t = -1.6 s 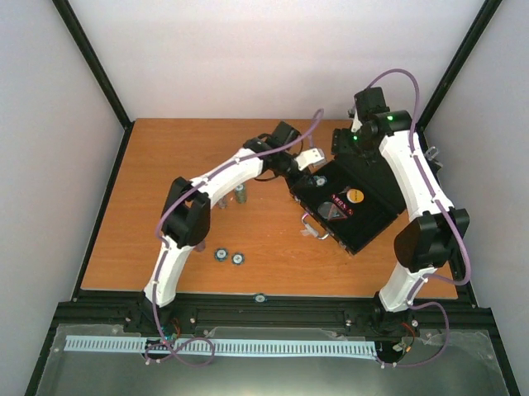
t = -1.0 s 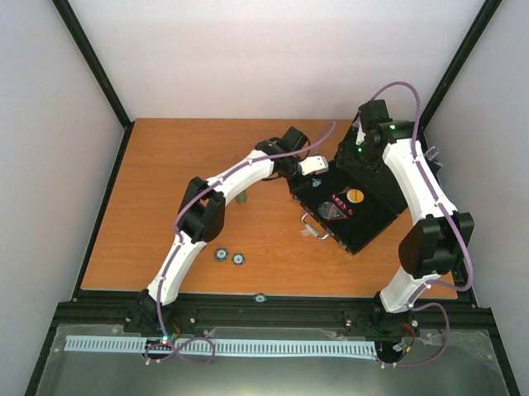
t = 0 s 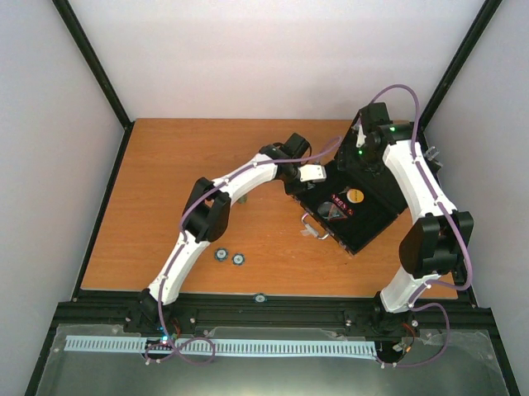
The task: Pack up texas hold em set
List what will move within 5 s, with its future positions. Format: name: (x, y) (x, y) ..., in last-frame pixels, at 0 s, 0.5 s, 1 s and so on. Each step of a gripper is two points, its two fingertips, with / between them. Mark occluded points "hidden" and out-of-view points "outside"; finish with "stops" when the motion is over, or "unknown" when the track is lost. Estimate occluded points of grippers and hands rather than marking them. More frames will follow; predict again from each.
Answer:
robot's left gripper: (304, 187)/(304, 188) (305, 189)/(305, 190) (304, 173)/(307, 196) (300, 169)/(304, 195) (301, 162)/(307, 188) (296, 153)/(306, 178) (246, 124)/(268, 141) (221, 126)/(247, 140) (212, 134)/(239, 147) stops
robot's right gripper: (340, 165)/(366, 168) (333, 169)/(357, 172) (332, 170)/(356, 173) (332, 172)/(356, 175) (332, 172)/(356, 176) (332, 178)/(356, 182) (325, 179)/(330, 180) (294, 187)/(299, 187) (285, 200)/(298, 199) (278, 206)/(291, 205) (277, 195)/(293, 193)

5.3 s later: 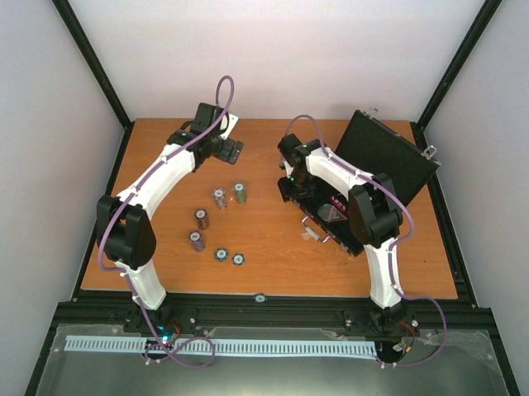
black poker case: (364, 184) (358, 186) (347, 188) (337, 190) stops
blue poker chips: (310, 192) hidden hidden (280, 206) (280, 206) hidden hidden hidden hidden hidden hidden
robot's right gripper: (284, 201)/(301, 197) (278, 207)/(294, 203) (254, 218)/(270, 215) (258, 203)/(275, 197) (279, 205)/(294, 194) (279, 207)/(293, 194) (275, 209)/(289, 195) (275, 217)/(287, 202) (277, 215)/(285, 204) (279, 210)/(284, 203) (282, 206)/(292, 196)

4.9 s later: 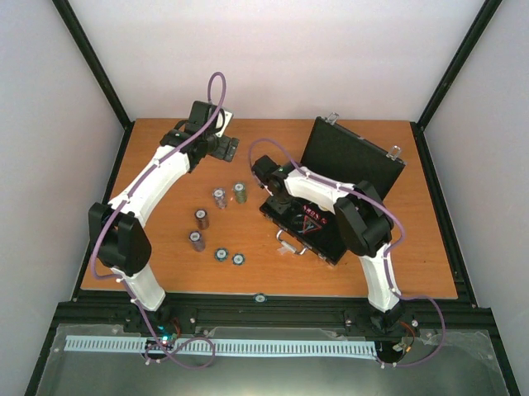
robot's right gripper: (283, 206)/(291, 197) (279, 210)/(292, 195) (278, 208)/(290, 196) (278, 207)/(287, 200) (286, 204)/(296, 198) (288, 202)/(305, 192) (278, 194)/(296, 183) (275, 196)/(294, 187) (274, 196)/(291, 191) (274, 201)/(292, 192) (276, 202)/(293, 194)

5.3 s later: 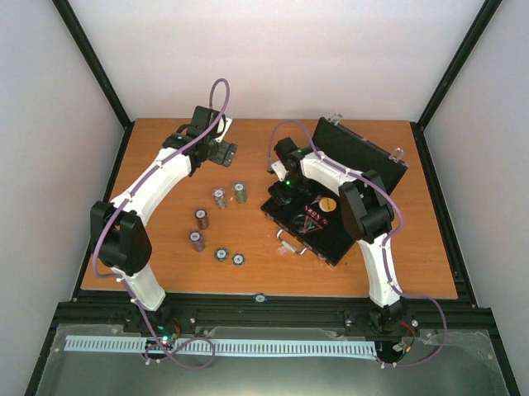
black poker case: (335, 191) (342, 189) (349, 188) (351, 188) (351, 188) (352, 188) (352, 188) (353, 188) (357, 187) stops
robot's right gripper: (276, 204)/(295, 192) (285, 200)/(294, 194) (298, 192)/(308, 186) (313, 187)/(321, 180) (314, 185)/(325, 176) (312, 185)/(330, 173) (305, 187)/(323, 177) (312, 185)/(330, 177) (317, 183)/(335, 174) (316, 184)/(336, 175) (293, 194)/(311, 186)

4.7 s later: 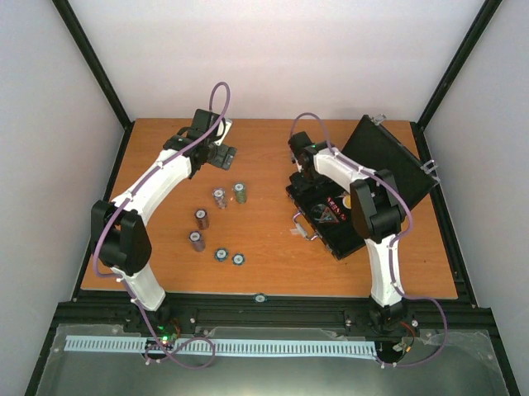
black poker case: (360, 187) (356, 188) (342, 192) stops
robot's left gripper: (199, 142)/(227, 154) (199, 142)/(227, 154) (202, 144)/(230, 152) (248, 157)/(261, 158) (274, 186)/(279, 186) (281, 196)/(281, 196) (289, 211)/(289, 211) stops
robot's right gripper: (300, 190)/(319, 182) (289, 196)/(307, 188) (276, 203)/(295, 194) (291, 181)/(319, 172) (301, 192)/(329, 185) (302, 190)/(329, 184) (301, 190)/(322, 185) (304, 191)/(325, 185) (303, 193)/(323, 186) (302, 192)/(321, 184) (308, 187)/(327, 178)

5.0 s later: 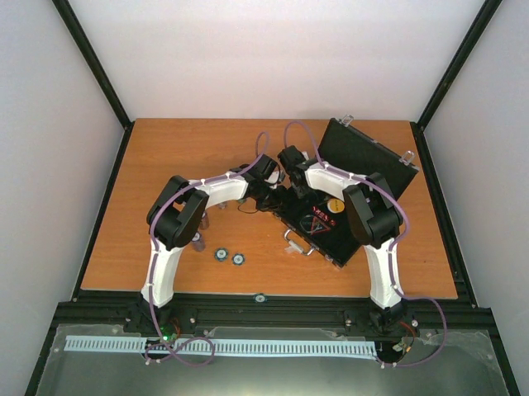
robot's right gripper: (308, 187)/(327, 178) (306, 189)/(326, 179) (303, 190)/(321, 180) (306, 188)/(315, 183) (303, 185)/(311, 182) (296, 188)/(311, 182) (294, 193)/(311, 182) (298, 191)/(313, 178) (301, 187)/(308, 180) (301, 178)/(303, 177) (302, 177)/(304, 176)

